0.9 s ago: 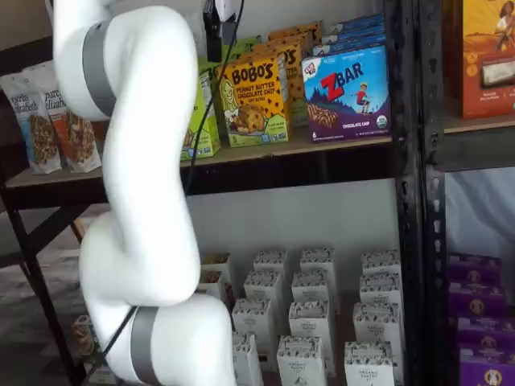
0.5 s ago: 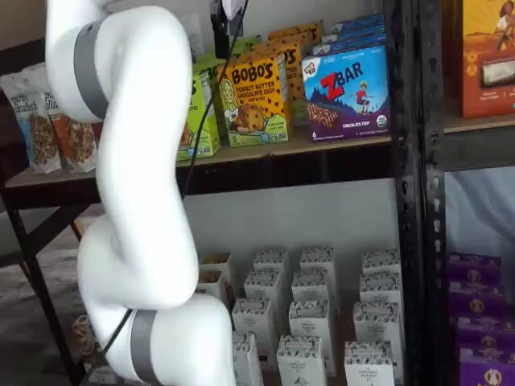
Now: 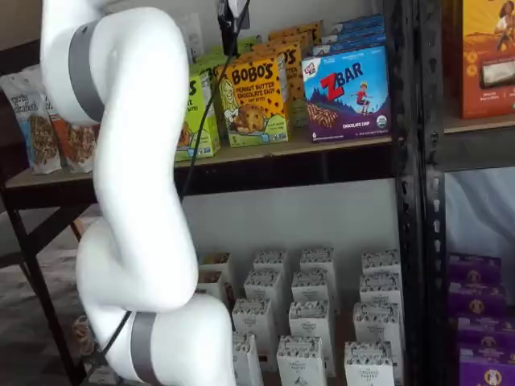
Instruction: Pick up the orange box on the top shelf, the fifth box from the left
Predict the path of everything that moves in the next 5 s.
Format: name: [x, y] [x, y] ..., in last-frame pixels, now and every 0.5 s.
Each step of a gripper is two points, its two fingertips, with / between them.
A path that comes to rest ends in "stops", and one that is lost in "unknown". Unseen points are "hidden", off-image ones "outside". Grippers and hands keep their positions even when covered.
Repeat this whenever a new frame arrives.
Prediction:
black two-finger gripper: [229, 55]/[242, 31] [229, 57]/[241, 31] [231, 59]/[242, 33] [241, 60]/[251, 37] [243, 63]/[253, 43] [246, 65]/[256, 50] [247, 68]/[258, 53] [247, 73]/[257, 55] [248, 78]/[257, 59] [246, 81]/[256, 64] [246, 82]/[255, 69]

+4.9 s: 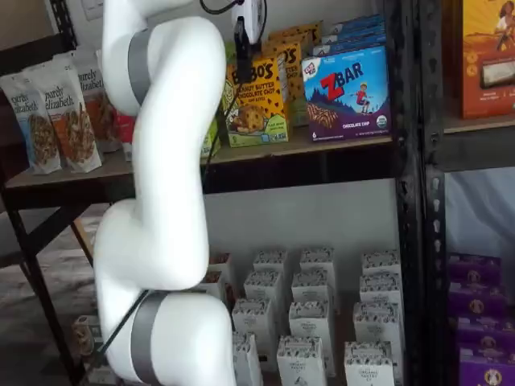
orange Bobo's peanut butter chocolate chip box: [254, 101] [254, 101] [254, 101] [254, 101] [254, 101] [255, 101] [255, 100] [254, 98] [251, 90] [246, 85] [238, 86]
black two-finger gripper: [245, 82]/[255, 68] [248, 83]/[257, 71] [248, 85]/[257, 73] [250, 87]/[257, 76] [251, 88]/[256, 80] [252, 88]/[256, 83] [252, 88]/[256, 83] [251, 86]/[255, 81] [248, 78]/[253, 73] [243, 72]/[248, 68] [235, 74]/[241, 69]

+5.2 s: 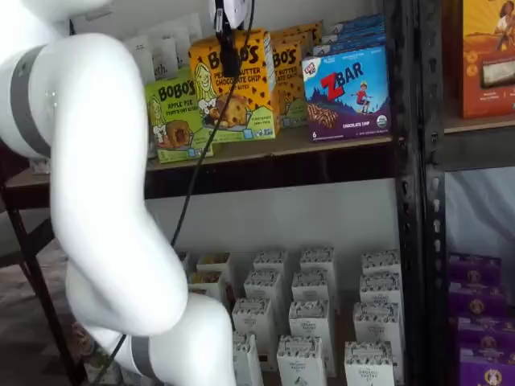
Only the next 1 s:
orange Bobo's peanut butter chocolate chip box: [234, 88] [230, 96] [230, 107]
black two-finger gripper: [231, 76]/[237, 72] [225, 84]/[233, 79] [225, 96]/[233, 91]

